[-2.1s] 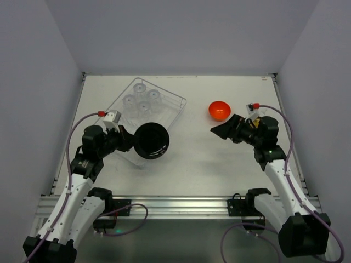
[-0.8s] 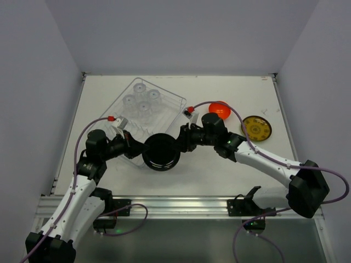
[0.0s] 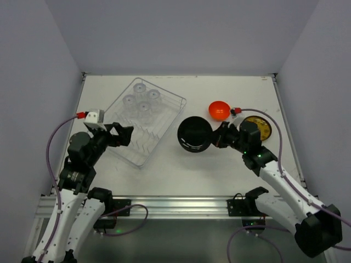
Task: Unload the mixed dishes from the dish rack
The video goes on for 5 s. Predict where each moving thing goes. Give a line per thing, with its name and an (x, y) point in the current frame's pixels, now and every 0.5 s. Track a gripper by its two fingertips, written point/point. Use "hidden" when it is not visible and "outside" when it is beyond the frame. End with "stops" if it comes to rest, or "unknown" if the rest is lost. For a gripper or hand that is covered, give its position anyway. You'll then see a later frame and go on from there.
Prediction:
black plate: (195, 134) (232, 124) (269, 126) (262, 128) (257, 127) (256, 127) (256, 127) hidden hidden hidden hidden
robot's left gripper: (114, 125)/(132, 127) (96, 130)/(117, 127) (102, 133)/(123, 130) (108, 133)/(128, 133) (110, 134)/(130, 134) (108, 136)/(128, 134) (101, 128)/(122, 126) (126, 108)/(146, 108) (137, 114)/(155, 116) (136, 108)/(155, 108) (137, 107)/(155, 107)
robot's right gripper: (206, 135)/(206, 135) (241, 130)/(241, 130) (273, 134)/(273, 134) (269, 132)/(269, 134) (260, 126)/(266, 137) (255, 120)/(266, 134) (232, 116)/(244, 124) (222, 120)/(233, 126) (213, 124)/(224, 126) stops

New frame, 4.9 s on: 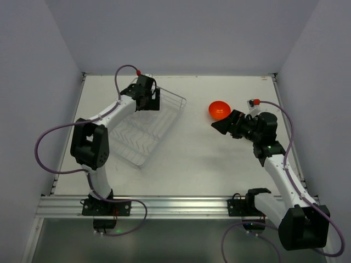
clear drinking glass: (144, 111) (144, 111) (144, 111) (144, 111) (145, 106) (159, 114) (173, 129) (173, 130) (189, 125) (196, 125) (193, 130)
robot's left gripper: (137, 107)/(155, 107) (137, 107)/(154, 107) (140, 107)/(153, 107) (141, 108)/(154, 108) (141, 101)/(155, 101) (150, 104)/(161, 104) (163, 126)/(167, 123) (166, 129)/(167, 126) (123, 105)/(138, 102) (109, 132)/(130, 132) (106, 135)/(127, 135)
robot's right gripper: (213, 124)/(223, 127) (213, 124)/(223, 127) (213, 124)/(223, 127) (213, 124)/(223, 127) (213, 123)/(224, 126) (197, 133)/(202, 128) (183, 144)/(184, 135) (175, 137)/(175, 137) (184, 134)/(185, 134) (195, 126)/(195, 126) (189, 137)/(189, 137)

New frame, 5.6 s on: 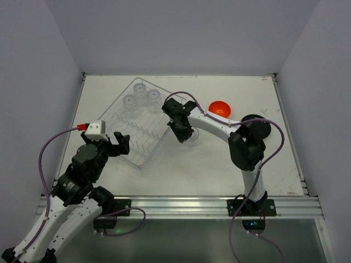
clear drinking glass: (130, 105) (130, 105) (130, 105) (130, 105) (130, 105) (130, 105) (130, 105) (130, 105) (130, 105) hidden (161, 122)
robot's left gripper: (108, 135)/(129, 135) (106, 136)/(128, 135) (116, 127)/(137, 125) (124, 104)/(143, 104) (120, 105)/(138, 104) (121, 99)/(139, 99) (122, 99)/(139, 98) (124, 102)/(137, 100) (123, 104)/(136, 102) (132, 98)/(146, 97) (152, 119)/(159, 121)
robot's right gripper: (183, 141)/(184, 140) (178, 139)/(190, 132) (195, 127)/(214, 122) (195, 128)/(214, 124) (193, 129)/(212, 125) (193, 130)/(211, 126) (193, 130)/(212, 126) (193, 130)/(212, 126) (193, 130)/(212, 126) (194, 129)/(213, 126) (189, 137)/(202, 127)

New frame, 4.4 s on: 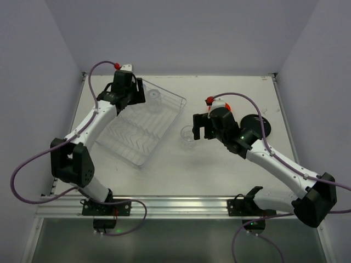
clear drinking glass: hidden (161, 121) (163, 132) (166, 140) (178, 136) (218, 130) (227, 134) (221, 135) (214, 137) stops
robot's left gripper: (130, 99)/(144, 97) (150, 115)/(158, 117) (158, 136)/(160, 137) (157, 137)/(158, 139) (150, 125)/(157, 127) (111, 128)/(131, 128) (106, 135)/(126, 133) (106, 135)/(126, 134) (107, 135)/(127, 134) (108, 136)/(128, 135) (116, 121)/(136, 120)
robot's right gripper: (194, 129)/(213, 126) (193, 134)/(207, 125) (176, 148)/(177, 138) (166, 148)/(166, 148) (177, 143)/(177, 142) (225, 130)/(225, 130) (219, 139)/(220, 139) (209, 141)/(209, 141) (206, 140)/(207, 139) (203, 133)/(215, 130) (213, 123)/(233, 123)

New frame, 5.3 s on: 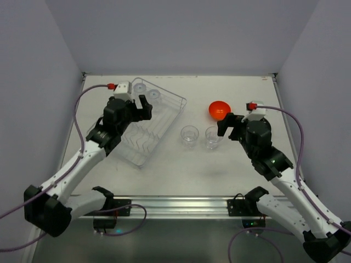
clear drinking glass: (154, 100) (154, 100) (154, 100) (154, 100) (154, 100) (156, 100) (160, 109) (159, 131) (157, 132) (158, 131) (201, 131)
robot's left gripper: (132, 106)/(151, 106) (142, 92)/(159, 95) (145, 94)/(161, 96) (148, 96)/(163, 99) (151, 95)/(162, 97) (155, 92)/(167, 95) (147, 104)/(157, 109) (152, 127)/(152, 128) (152, 131)/(151, 130) (150, 130)/(149, 130) (114, 107)/(132, 107)
robot's right gripper: (219, 121)/(239, 123) (219, 121)/(238, 123) (216, 122)/(235, 123) (214, 123)/(233, 123) (214, 123)/(232, 123) (214, 123)/(232, 123) (202, 132)/(216, 126) (176, 149)/(175, 140) (163, 143)/(163, 137) (159, 137)/(159, 137) (202, 134)/(202, 134)

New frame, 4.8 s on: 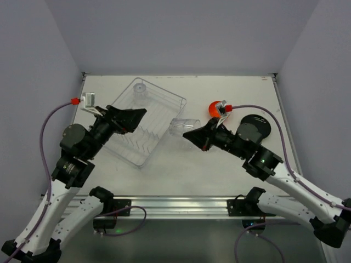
clear drinking glass: (185, 128) (223, 136) (240, 141) (237, 139) stops
robot's left gripper: (132, 109)/(144, 109) (114, 131)/(134, 132) (109, 131)/(129, 132) (109, 131)/(130, 132) (110, 132)/(130, 132) (123, 111)/(142, 107) (133, 96)/(150, 90) (128, 92)/(145, 89) (132, 88)/(148, 85) (134, 92)/(148, 90) (136, 91)/(148, 90)
robot's right gripper: (185, 134)/(185, 134) (219, 141)/(219, 141) (237, 140)/(237, 140) (229, 138)/(229, 138) (226, 135)/(234, 135) (216, 124)/(232, 123) (217, 123)/(231, 127) stops

